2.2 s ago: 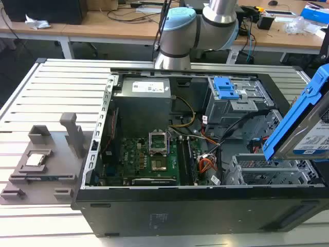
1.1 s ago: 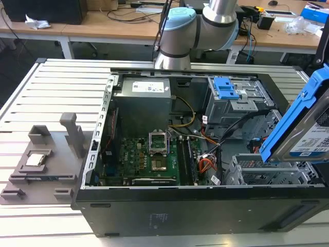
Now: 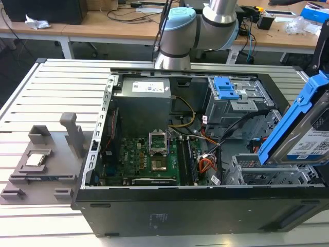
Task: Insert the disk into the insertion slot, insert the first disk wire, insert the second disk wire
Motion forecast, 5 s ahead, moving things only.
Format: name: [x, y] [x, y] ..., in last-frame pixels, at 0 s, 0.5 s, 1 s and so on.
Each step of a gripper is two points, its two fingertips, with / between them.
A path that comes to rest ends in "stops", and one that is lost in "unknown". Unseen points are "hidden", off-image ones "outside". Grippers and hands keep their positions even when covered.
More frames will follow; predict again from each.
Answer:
hard disk in blue caddy: [316, 125] [315, 127] [314, 129] [313, 129] [312, 129] [311, 130] [309, 128] [306, 123] [305, 122] stops
gripper: [311, 109]/[323, 123] [308, 113]/[319, 128] [307, 115]/[318, 130] [305, 118]/[315, 132] [304, 119]/[315, 133] [302, 119]/[312, 134] [297, 113]/[307, 127] [294, 109]/[303, 122] stops

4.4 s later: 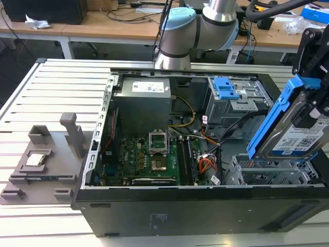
hard disk in blue caddy: [304, 122] [303, 123] [302, 124] [300, 125] [298, 127] [294, 128] [291, 130] [289, 131] [287, 133] [286, 135] [284, 137]
gripper: [294, 109]/[302, 122] [293, 109]/[302, 122] [292, 111]/[300, 124] [291, 113]/[299, 126] [289, 116]/[297, 129] [285, 118]/[293, 130] [282, 118]/[289, 131] [280, 120]/[287, 133] [278, 123]/[285, 136] [277, 125]/[284, 138] [276, 127]/[283, 139]

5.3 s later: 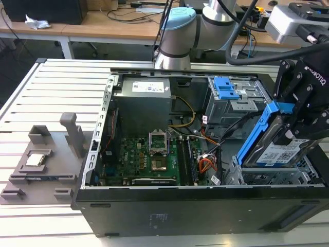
hard disk in blue caddy: [284, 137] [283, 139] [280, 143] [274, 151] [268, 159] [262, 168] stops
gripper: [275, 128]/[282, 140] [275, 129]/[281, 141] [274, 130]/[280, 143] [272, 133]/[278, 145] [272, 134]/[278, 146] [271, 132]/[279, 148] [271, 132]/[279, 148] [274, 139]/[275, 140] [274, 140]/[275, 140] [275, 140]/[275, 140] [286, 136]/[286, 136]

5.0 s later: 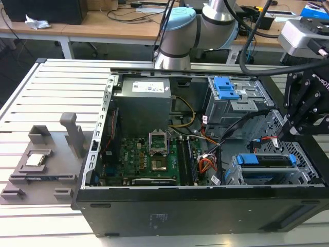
gripper: [286, 136]/[286, 136] [285, 138]/[286, 138] [284, 140]/[284, 140] [284, 140]/[284, 140] [284, 140]/[284, 140] [284, 140]/[284, 140] [281, 136]/[286, 145] [278, 129]/[282, 138] [282, 129]/[286, 137] [283, 132]/[288, 141] [287, 131]/[293, 139]

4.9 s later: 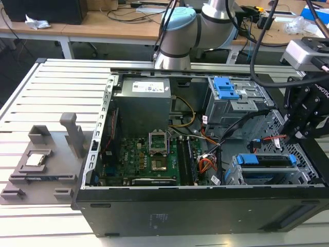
gripper: [287, 132]/[292, 140] [286, 130]/[292, 138] [285, 128]/[291, 136] [289, 130]/[295, 138] [292, 133]/[299, 140] [292, 133]/[299, 140] [294, 135]/[297, 138] [295, 135]/[297, 137] [293, 134]/[295, 136] [289, 140]/[292, 143] [289, 149]/[291, 152]

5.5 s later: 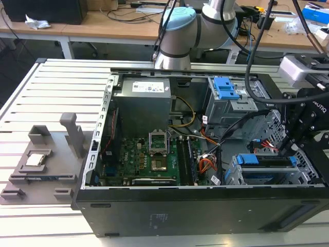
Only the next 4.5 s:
gripper: [286, 149]/[288, 152] [280, 148]/[282, 151] [280, 150]/[282, 153] [281, 151]/[283, 154] [281, 151]/[283, 154] [281, 151]/[283, 154] [280, 151]/[282, 154] [280, 154]/[282, 157] [279, 152]/[283, 158] [285, 144]/[289, 150]

